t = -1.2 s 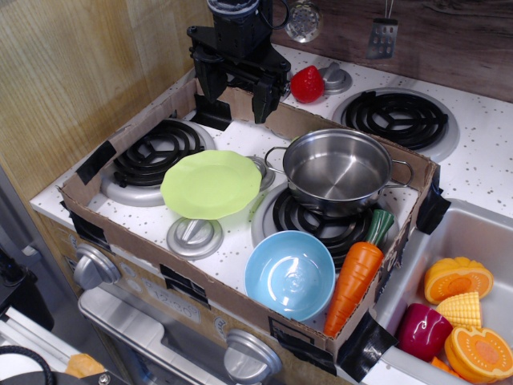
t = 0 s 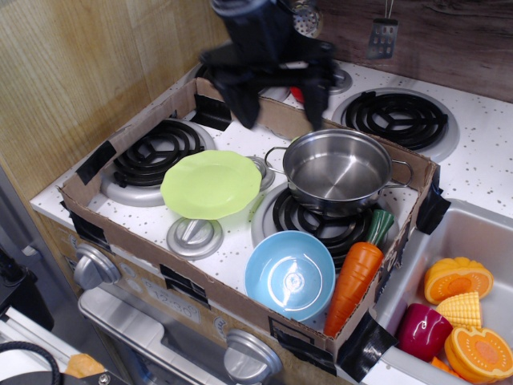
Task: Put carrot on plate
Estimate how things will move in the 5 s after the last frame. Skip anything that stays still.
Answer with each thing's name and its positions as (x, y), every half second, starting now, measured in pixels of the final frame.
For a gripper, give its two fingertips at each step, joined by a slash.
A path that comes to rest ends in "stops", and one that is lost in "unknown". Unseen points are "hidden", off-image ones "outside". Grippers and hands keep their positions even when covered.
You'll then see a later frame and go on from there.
orange toy carrot: (358, 273) (358, 273) (358, 273) (357, 273) (356, 273) (355, 273) (358, 240) (362, 198) (275, 141) (210, 135) (186, 161)
black robot gripper: (248, 126)/(316, 127) (304, 192)/(378, 187) (326, 211)/(396, 209) (338, 225)/(400, 226) (343, 233)/(400, 235) (348, 241)/(401, 244) (353, 204)/(396, 204) (358, 154)/(389, 152) (291, 107)/(317, 111) (230, 108)/(251, 115) (205, 137)/(225, 144)

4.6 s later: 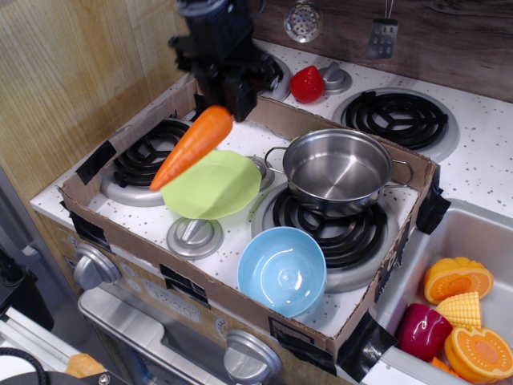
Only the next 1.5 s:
orange toy carrot: (199, 140) (183, 166) (189, 173) (197, 178)
black robot gripper: (219, 112)/(240, 120) (202, 143)/(222, 150) (206, 149)/(226, 156) (206, 156)/(239, 167)

